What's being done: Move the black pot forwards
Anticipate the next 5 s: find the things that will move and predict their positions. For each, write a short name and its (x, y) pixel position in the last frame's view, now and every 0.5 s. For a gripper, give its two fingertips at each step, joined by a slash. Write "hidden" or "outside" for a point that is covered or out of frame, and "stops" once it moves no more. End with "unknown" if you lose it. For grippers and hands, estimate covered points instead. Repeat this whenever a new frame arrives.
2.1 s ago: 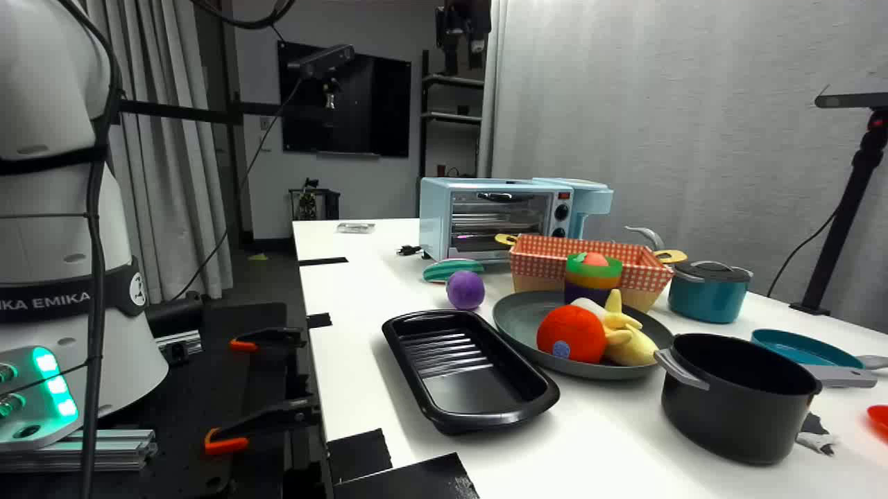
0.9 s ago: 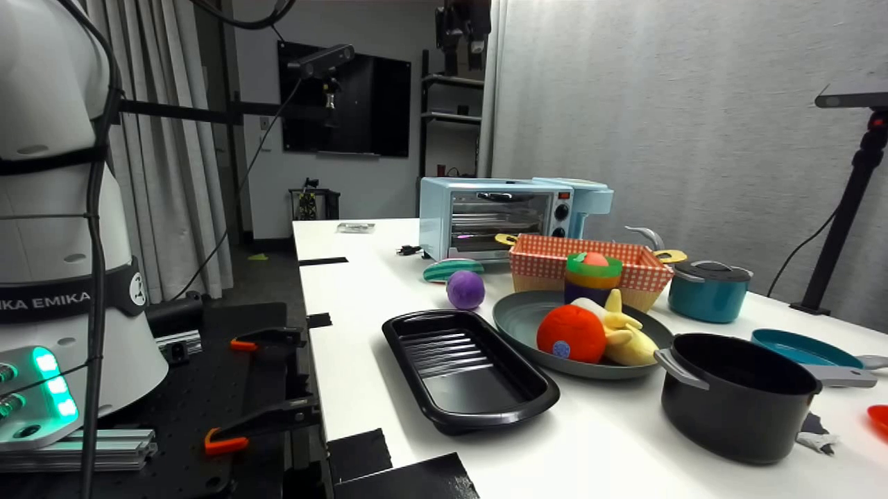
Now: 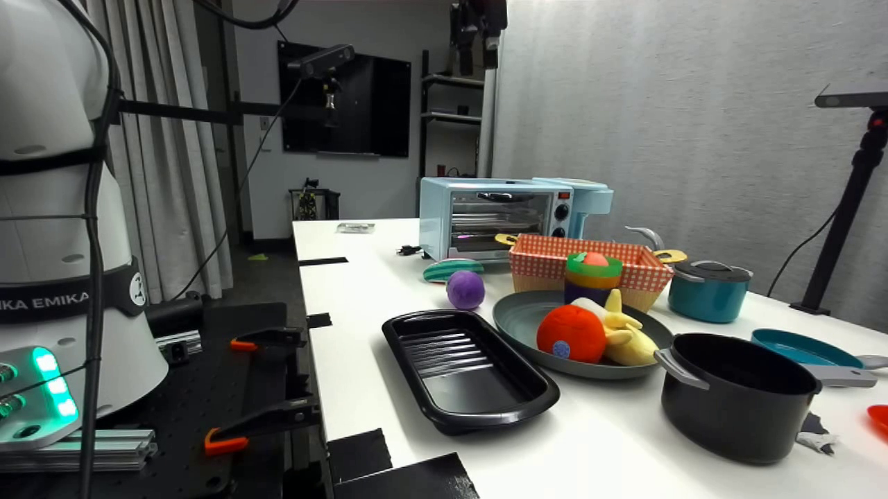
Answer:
gripper: (490, 68)/(469, 75) (527, 54)/(503, 67) (568, 32)/(541, 56) (578, 28)/(551, 55) (576, 48)/(550, 71) (631, 96)/(599, 111) (697, 155)/(658, 160) (726, 228)/(691, 217) (732, 295)/(709, 272) (724, 344)/(712, 316) (723, 354)/(712, 326)

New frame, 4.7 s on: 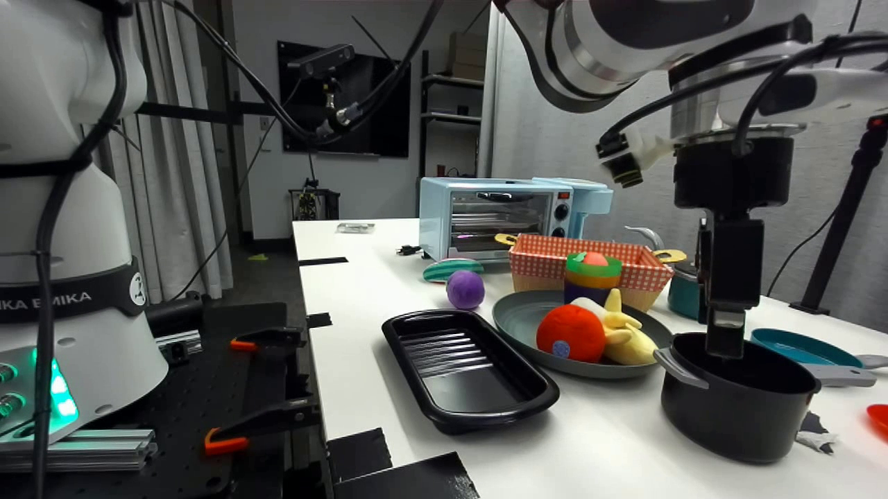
black pot: (738, 396) (738, 396) (738, 396) (738, 396) (738, 396) (739, 396) (748, 393) (771, 386) (748, 353) (716, 330) (657, 311)
gripper: (722, 353)/(711, 325) (725, 353)/(714, 326) (707, 360)/(700, 332) (687, 395)/(691, 360) (736, 410)/(734, 373) (741, 411)/(740, 394) (747, 398)/(747, 395) (788, 390)/(785, 387) (803, 348)/(797, 345) (788, 332)/(780, 329) (729, 311)/(722, 308)

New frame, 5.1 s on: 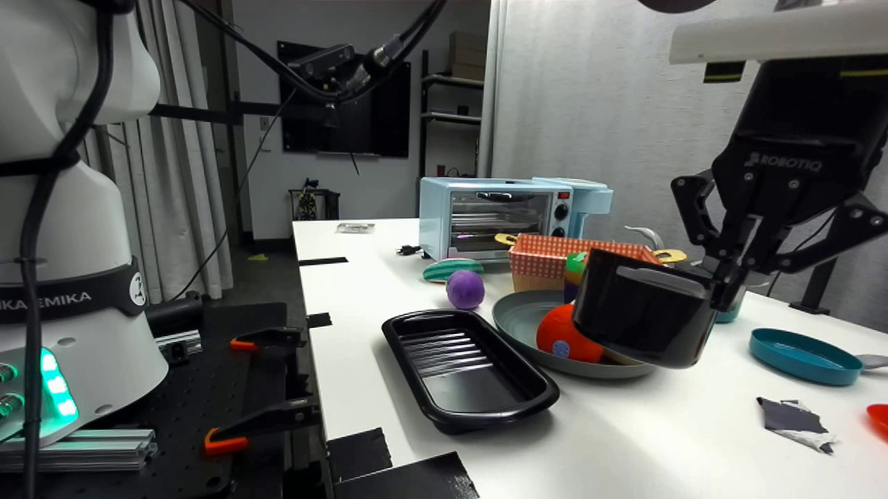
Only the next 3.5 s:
black pot: (648, 308) (654, 318) (698, 360) (695, 414) stops
gripper: (722, 310)/(715, 307) (730, 320)/(722, 317) (786, 360)/(777, 357) (780, 415)/(745, 398) (787, 394)/(693, 352) (764, 279)/(668, 256) (691, 216)/(618, 202) (621, 190)/(564, 181)

